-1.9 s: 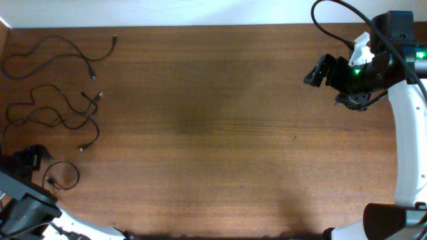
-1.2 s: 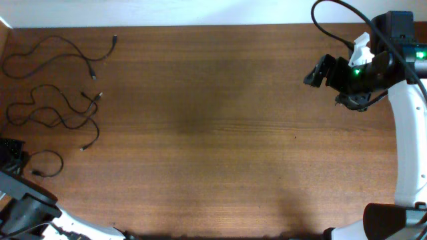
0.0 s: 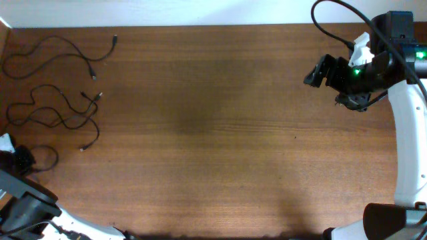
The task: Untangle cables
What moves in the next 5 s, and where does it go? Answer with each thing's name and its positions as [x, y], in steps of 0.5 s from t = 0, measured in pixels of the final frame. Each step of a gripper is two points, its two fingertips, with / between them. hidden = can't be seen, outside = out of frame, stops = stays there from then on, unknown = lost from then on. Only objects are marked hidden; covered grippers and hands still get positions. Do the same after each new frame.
robot's left gripper: [31, 171]/[31, 171] [26, 143]/[29, 141] [13, 154]/[34, 131] outside/[18, 164] [20, 158]/[20, 158] [20, 156]/[29, 126] outside/[11, 178] [14, 153]/[32, 129] [46, 115]/[72, 94] [65, 131]/[78, 113] [65, 141]/[65, 141]

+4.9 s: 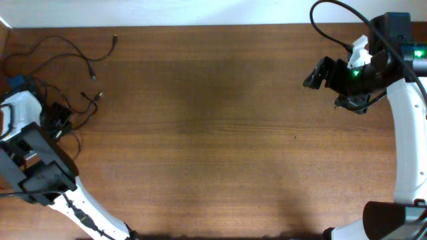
long black cable: [38, 145] [40, 149] [42, 153] [43, 157] [43, 157] [43, 157] [43, 157] [43, 156] [42, 155] [41, 158] [41, 159]
robot's left gripper: [69, 132]/[69, 132] [47, 140]/[47, 140] [69, 142]/[69, 142] [39, 175]/[45, 144] [20, 181]/[22, 149] [1, 176]/[2, 144] [16, 207]/[19, 176] [32, 166]/[32, 166] [31, 144]/[28, 136] [35, 164]/[30, 133] [3, 170]/[5, 131]

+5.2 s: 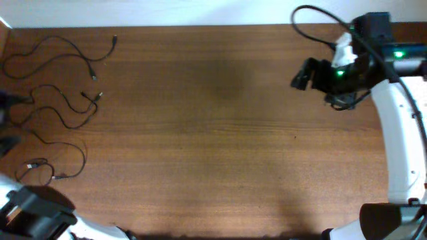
robot's left gripper: [25, 133]/[34, 96] [140, 86]/[173, 82] [153, 76]/[188, 79] stops
robot's right gripper: [289, 84]/[321, 97] [265, 92]/[297, 100] [330, 126]/[374, 133] [334, 163]/[378, 170] [333, 161]/[377, 168] [336, 159]/[381, 166] [312, 145]/[352, 138] [306, 148]/[343, 143] [316, 145]/[352, 146] stops

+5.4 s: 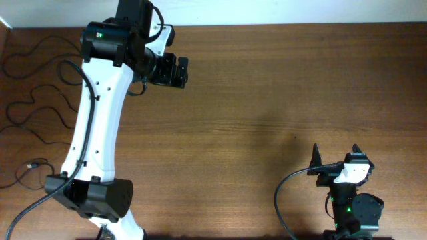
robot's left gripper: [153, 76]/[187, 79] [153, 83]/[187, 87] [133, 137]/[169, 143] [131, 148]/[166, 152] [121, 143]/[156, 143] [120, 147]/[154, 146] stops

